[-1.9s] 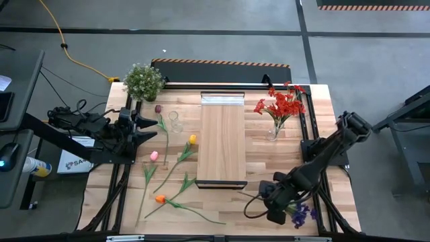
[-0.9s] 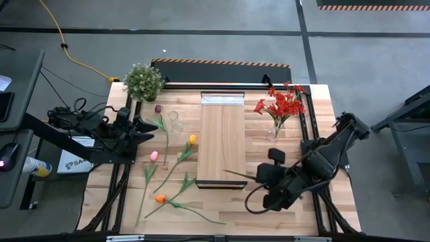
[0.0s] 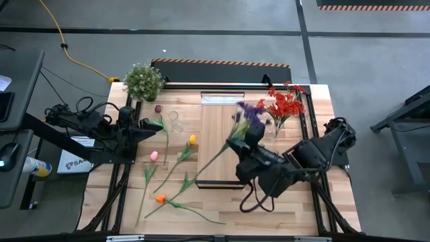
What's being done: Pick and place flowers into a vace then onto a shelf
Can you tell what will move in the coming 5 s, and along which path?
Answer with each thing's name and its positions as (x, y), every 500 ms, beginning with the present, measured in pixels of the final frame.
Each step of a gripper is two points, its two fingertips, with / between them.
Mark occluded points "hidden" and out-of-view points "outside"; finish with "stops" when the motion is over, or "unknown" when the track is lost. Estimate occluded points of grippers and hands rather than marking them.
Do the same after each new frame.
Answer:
purple flower bunch: (236, 132) (235, 106) (220, 106) (207, 106) (200, 110) (195, 113) (193, 113) (193, 114) (191, 117) (186, 116) (185, 114)
robot's left gripper: (163, 130)/(156, 134) (169, 134)/(162, 135) (175, 135)/(167, 136) (183, 146)/(178, 147) (185, 147)/(180, 148) (187, 149)/(183, 151) (187, 149)/(185, 150) (187, 149)/(185, 149) (187, 150)/(186, 151) (186, 149)/(186, 150) (187, 147)/(187, 147)
robot's right gripper: (226, 138)/(226, 138) (221, 120)/(221, 120) (207, 124)/(207, 124) (195, 123)/(195, 123) (190, 126)/(189, 126) (183, 127)/(183, 127) (184, 131)/(184, 131) (185, 133)/(185, 133) (184, 138)/(184, 138) (182, 135)/(180, 134) (187, 136)/(184, 135)

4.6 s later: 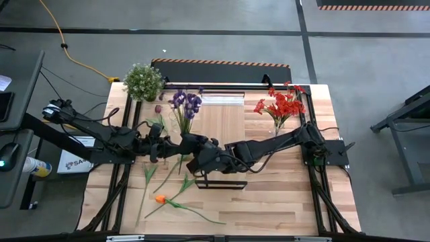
purple flower bunch: (185, 116) (185, 113) (185, 110) (176, 102) (172, 96) (176, 96) (182, 99) (183, 101) (183, 103) (183, 105) (183, 108)
robot's left gripper: (186, 149)/(186, 149) (187, 146)/(187, 146) (187, 143)/(187, 143) (184, 138)/(184, 139) (182, 133)/(182, 134) (190, 134)/(190, 135) (195, 136)/(194, 137) stops
robot's right gripper: (182, 135)/(180, 135) (188, 137)/(184, 136) (196, 136)/(193, 134) (218, 111)/(219, 106) (228, 103)/(233, 95) (217, 127)/(218, 118) (206, 135)/(206, 127) (197, 132)/(197, 125) (192, 133)/(191, 125) (187, 133)/(187, 126) (187, 129)/(187, 128)

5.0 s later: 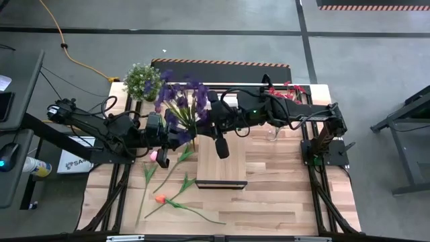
purple flower bunch: (183, 108) (199, 95) (215, 83) (238, 71) (288, 64) (312, 64) (328, 64) (348, 60) (352, 69) (337, 88) (316, 102)
robot's left gripper: (195, 136)/(195, 137) (196, 130)/(195, 137) (196, 129)/(195, 139) (196, 129)/(196, 139) (193, 117)/(195, 126) (191, 112)/(194, 120) (191, 112)/(194, 120) (195, 116)/(199, 124) (199, 117)/(204, 125) stops
robot's right gripper: (187, 129)/(187, 128) (186, 126)/(186, 126) (196, 113)/(196, 113) (233, 94)/(233, 94) (275, 89)/(275, 89) (299, 89)/(299, 89) (311, 92)/(311, 92) (330, 86)/(330, 85) (333, 92)/(333, 92) (316, 111)/(316, 111) (292, 117)/(292, 117)

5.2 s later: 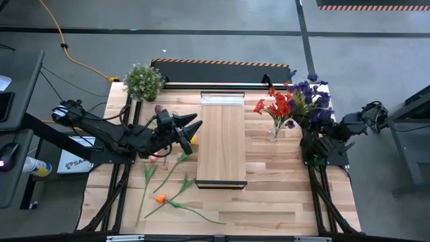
purple flower bunch: (307, 105) (302, 104) (298, 104) (294, 104) (289, 105) (286, 108) (285, 110) (282, 112) (280, 117) (279, 120) (279, 121)
robot's right gripper: (289, 113)/(289, 113) (288, 112)/(288, 112) (286, 113)/(286, 113) (283, 114)/(283, 114) (281, 117)/(281, 117) (279, 119)/(279, 119) (278, 120)/(279, 119) (277, 123)/(280, 120) (275, 128)/(279, 123) (276, 130)/(280, 122) (277, 131)/(281, 123)

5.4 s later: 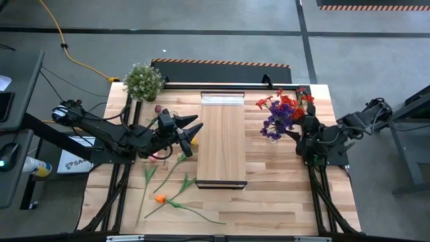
purple flower bunch: (278, 121) (281, 123) (284, 125) stops
robot's left gripper: (198, 116)/(203, 124) (198, 116)/(203, 124) (198, 117)/(203, 124) (195, 127)/(196, 136) (178, 146)/(178, 151) (158, 167)/(161, 168) (134, 178)/(141, 180) (128, 189)/(136, 193) (136, 186)/(144, 190) (138, 188)/(146, 192) (141, 191)/(149, 194)
robot's right gripper: (280, 130)/(283, 122) (290, 124)/(293, 114) (304, 109)/(305, 100) (308, 109)/(308, 98) (310, 105)/(310, 94) (297, 113)/(298, 102) (294, 111)/(295, 100) (297, 107)/(299, 95) (296, 110)/(296, 98) (296, 113)/(296, 101) (296, 114)/(296, 102)

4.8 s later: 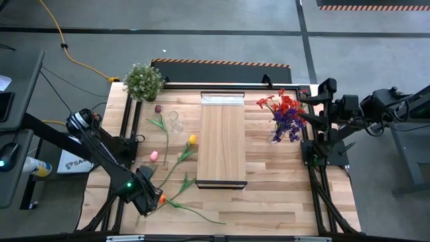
pink tulip: (147, 181) (148, 181) (148, 181) (148, 181) (150, 178) (150, 172) (152, 161) (159, 145) (160, 126) (151, 102) (139, 93)
robot's left gripper: (138, 189)/(147, 192) (142, 192)/(150, 195) (142, 191)/(147, 193) (144, 190)/(144, 190) (145, 188)/(145, 188) (146, 186)/(146, 186) (144, 172)/(144, 172) (159, 160)/(159, 160) (166, 139)/(166, 139) (157, 110)/(157, 110) (151, 96)/(151, 96)

